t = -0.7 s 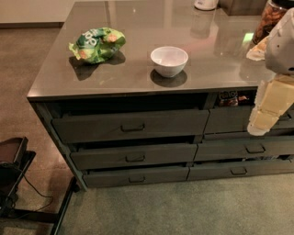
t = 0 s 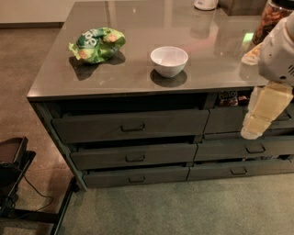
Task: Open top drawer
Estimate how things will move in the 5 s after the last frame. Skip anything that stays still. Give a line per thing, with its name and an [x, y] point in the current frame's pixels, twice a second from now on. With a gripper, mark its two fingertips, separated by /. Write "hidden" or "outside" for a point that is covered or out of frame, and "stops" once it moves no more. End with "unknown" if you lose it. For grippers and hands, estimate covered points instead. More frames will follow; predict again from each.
robot gripper: [243, 61]/[248, 136] [226, 75]/[229, 146] [210, 88]/[210, 152] [193, 97]/[192, 154] [181, 107]/[178, 158] [177, 108]/[176, 159] [170, 108]/[170, 157] [163, 106]/[165, 154] [159, 104]/[161, 151] [157, 104]/[158, 148] [158, 104]/[158, 147]

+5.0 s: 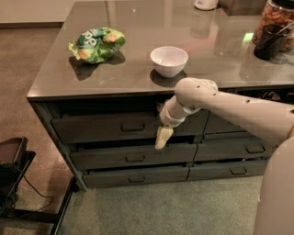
dark gray drawer: [131, 122] [131, 123] [131, 125] [131, 126] [131, 126] [131, 128] [131, 131] [131, 132] [131, 133] [131, 138] [131, 142]
robot gripper: [158, 104]/[158, 147] [157, 108]/[157, 141] [156, 111]/[156, 136] [155, 113]/[155, 132] [155, 113]/[154, 132] [156, 116]/[155, 134] [156, 118]/[157, 147] [156, 120]/[161, 161] [157, 122]/[164, 169] [158, 129]/[171, 172] [160, 135]/[179, 174]

